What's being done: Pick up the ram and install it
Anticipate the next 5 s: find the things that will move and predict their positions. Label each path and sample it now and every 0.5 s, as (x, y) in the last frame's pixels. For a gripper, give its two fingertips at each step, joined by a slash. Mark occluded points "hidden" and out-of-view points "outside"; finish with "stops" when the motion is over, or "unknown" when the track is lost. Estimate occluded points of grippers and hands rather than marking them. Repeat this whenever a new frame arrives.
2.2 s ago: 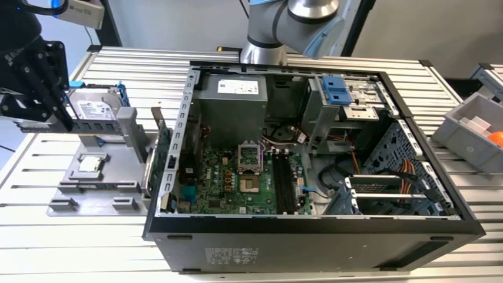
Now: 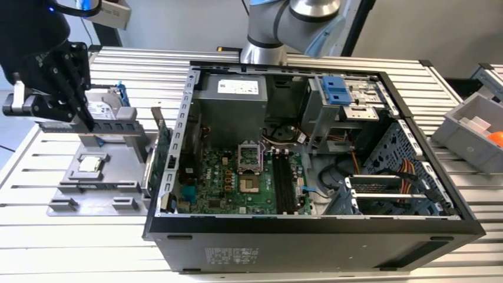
blue RAM stick: (90, 127) (95, 127) (101, 127) (106, 127) (112, 127) (118, 127) (125, 127) (133, 127) (141, 127) (148, 127) (154, 128)
gripper: (86, 128)/(86, 128) (91, 128)/(91, 128) (97, 128)/(97, 128) (103, 128)/(103, 128) (108, 128)/(108, 128) (114, 128)/(114, 128) (121, 128)/(121, 128) (134, 129)/(134, 129) (140, 129)/(140, 129) (146, 129)/(146, 129) (152, 129)/(152, 129)

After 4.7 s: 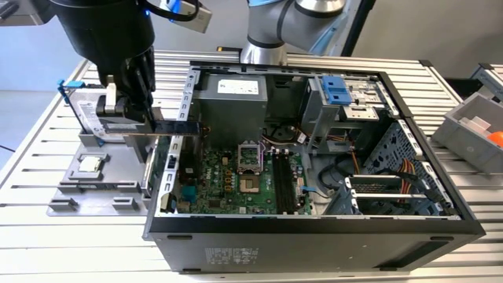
blue RAM stick: (150, 127) (156, 128) (163, 128) (169, 128) (174, 128) (180, 128) (186, 128) (191, 128) (196, 128) (201, 128) (205, 128)
gripper: (148, 129)/(148, 129) (154, 129)/(154, 129) (160, 129)/(160, 129) (165, 129)/(165, 129) (170, 129)/(170, 129) (176, 129)/(176, 129) (181, 129)/(181, 129) (187, 129)/(187, 129) (192, 129)/(192, 129) (197, 129)/(197, 129) (202, 129)/(202, 129)

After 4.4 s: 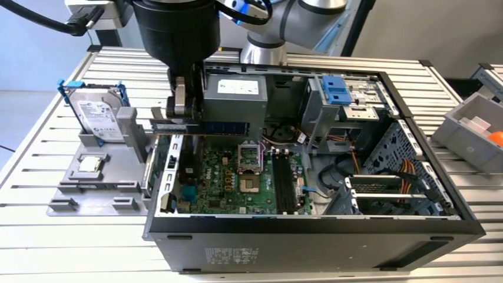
blue RAM stick: (200, 128) (204, 128) (209, 128) (213, 128) (218, 127) (222, 127) (227, 127) (232, 127) (236, 127) (241, 127) (245, 127)
gripper: (196, 129)/(196, 129) (201, 129)/(201, 129) (206, 129)/(206, 129) (211, 129)/(211, 129) (215, 129)/(215, 129) (220, 129)/(220, 129) (224, 130)/(224, 130) (229, 130)/(229, 130) (233, 130)/(233, 130) (235, 130)/(235, 130) (240, 130)/(240, 130)

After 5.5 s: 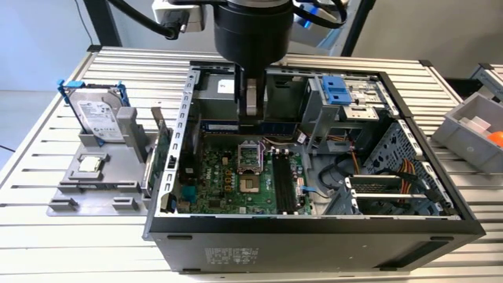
blue RAM stick: (250, 127) (256, 127) (262, 127) (268, 127) (275, 127) (283, 127) (287, 127) (290, 127) (293, 127) (295, 126) (298, 126)
gripper: (246, 130)/(246, 130) (252, 130)/(252, 130) (257, 130)/(257, 130) (263, 129)/(263, 129) (270, 129)/(270, 129) (278, 130)/(278, 130) (282, 130)/(282, 130) (285, 130)/(285, 130) (288, 129)/(288, 129) (290, 128)/(290, 128) (293, 128)/(293, 128)

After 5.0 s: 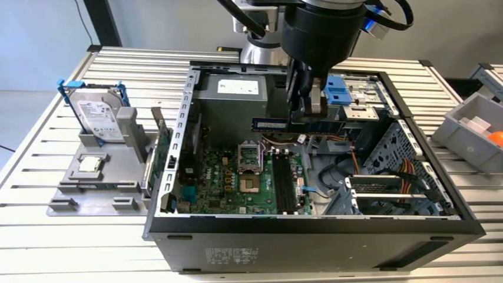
blue RAM stick: (298, 126) (300, 125) (302, 125) (304, 125) (306, 124) (309, 122) (311, 119) (314, 119) (316, 119) stops
gripper: (293, 128)/(293, 128) (293, 128)/(293, 128) (297, 128)/(297, 128) (299, 128)/(299, 128) (301, 127)/(301, 127) (302, 123)/(302, 123) (304, 121)/(304, 121) (308, 120)/(308, 120) (311, 120)/(311, 120) stops

